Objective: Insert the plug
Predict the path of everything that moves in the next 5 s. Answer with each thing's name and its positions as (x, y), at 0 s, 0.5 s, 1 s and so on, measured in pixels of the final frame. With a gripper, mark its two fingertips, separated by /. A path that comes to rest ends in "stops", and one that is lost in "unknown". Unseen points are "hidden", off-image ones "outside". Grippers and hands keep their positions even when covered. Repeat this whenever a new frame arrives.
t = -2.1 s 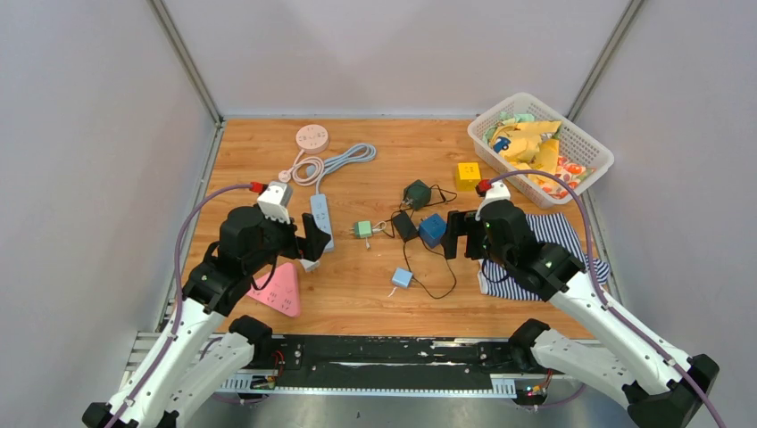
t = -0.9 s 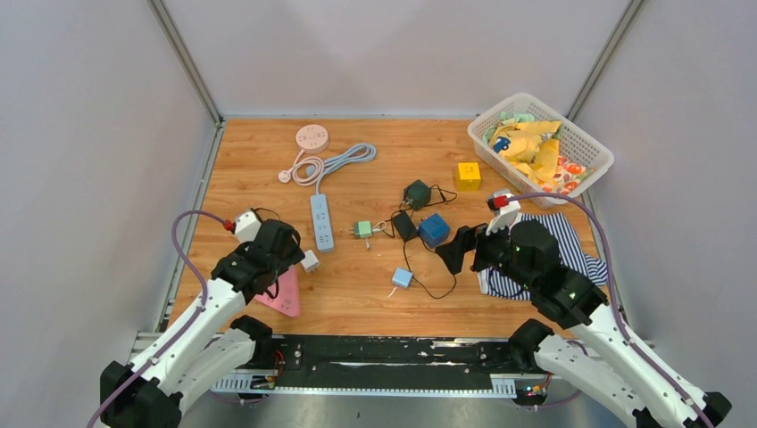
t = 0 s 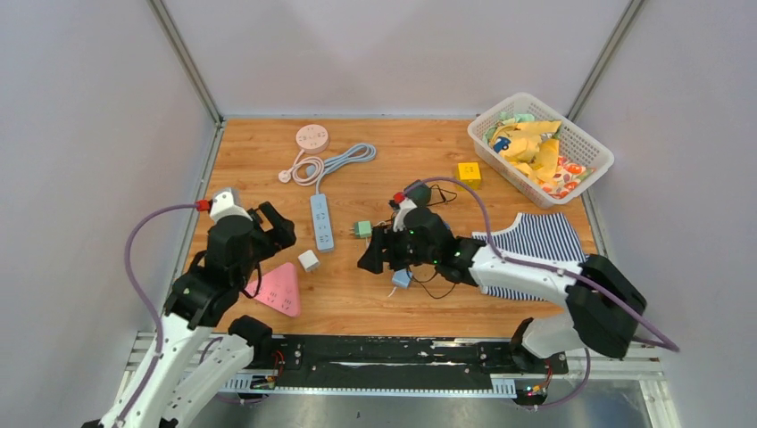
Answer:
pink triangular power strip: (278, 291) (278, 291) (277, 291) (279, 292) (313, 292) (338, 282) (335, 280) (337, 280) (352, 282) stops
robot's left gripper: (257, 236)/(290, 221) (248, 231)/(286, 226) (242, 236)/(280, 231) (241, 237)/(278, 231) (269, 238)/(304, 237) (309, 251)/(334, 249) (316, 259)/(339, 256) (319, 271)/(341, 268) (333, 277)/(348, 273) (332, 268)/(351, 263) (331, 257)/(351, 254)
robot's right gripper: (358, 263)/(378, 258) (305, 268)/(320, 264) (286, 290)/(300, 284) (287, 291)/(292, 289) (328, 289)/(333, 286) (358, 282)/(363, 279) (377, 269)/(394, 258) (411, 236)/(439, 223) (419, 232)/(445, 220) (425, 234)/(451, 222) (427, 238)/(446, 229)

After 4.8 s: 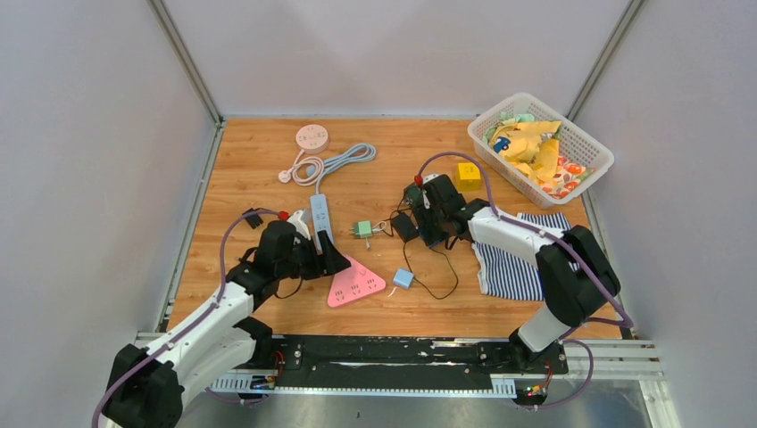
blue cube plug adapter: (433, 231) (425, 236) (398, 235) (369, 234) (345, 233) (347, 237) (352, 242) (361, 252) (355, 258) (352, 268) (371, 273)
robot's left gripper: (331, 267)/(350, 262) (331, 239)/(350, 239) (325, 217)/(346, 229) (333, 217)/(352, 246) (341, 224)/(353, 247) (344, 227)/(354, 245) (346, 230)/(356, 242) (355, 242)/(363, 248) (350, 248)/(360, 254) (349, 250)/(359, 256) (319, 229)/(345, 234)
robot's right gripper: (427, 236)/(446, 227) (425, 240)/(445, 232) (392, 236)/(405, 236) (363, 228)/(368, 237) (347, 234)/(350, 245) (349, 236)/(353, 247) (359, 250)/(375, 239) (369, 276)/(379, 235) (357, 279)/(358, 241) (350, 274)/(353, 249) (369, 273)/(383, 254)

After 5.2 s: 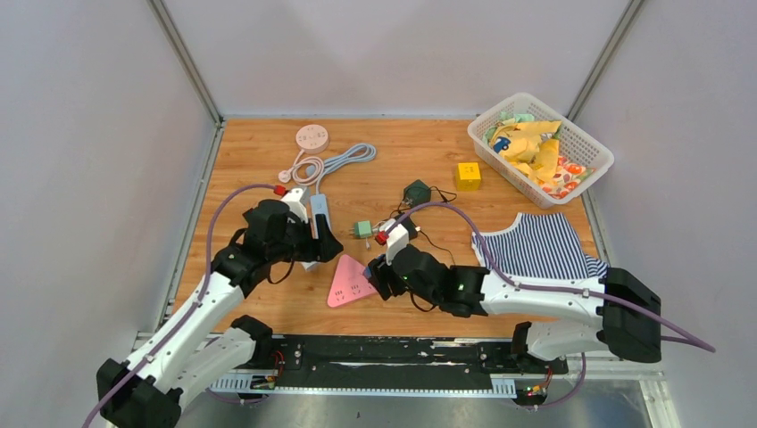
robot's left gripper: (320, 244)/(342, 246) (331, 270)/(346, 268) (337, 276)/(347, 275) stops

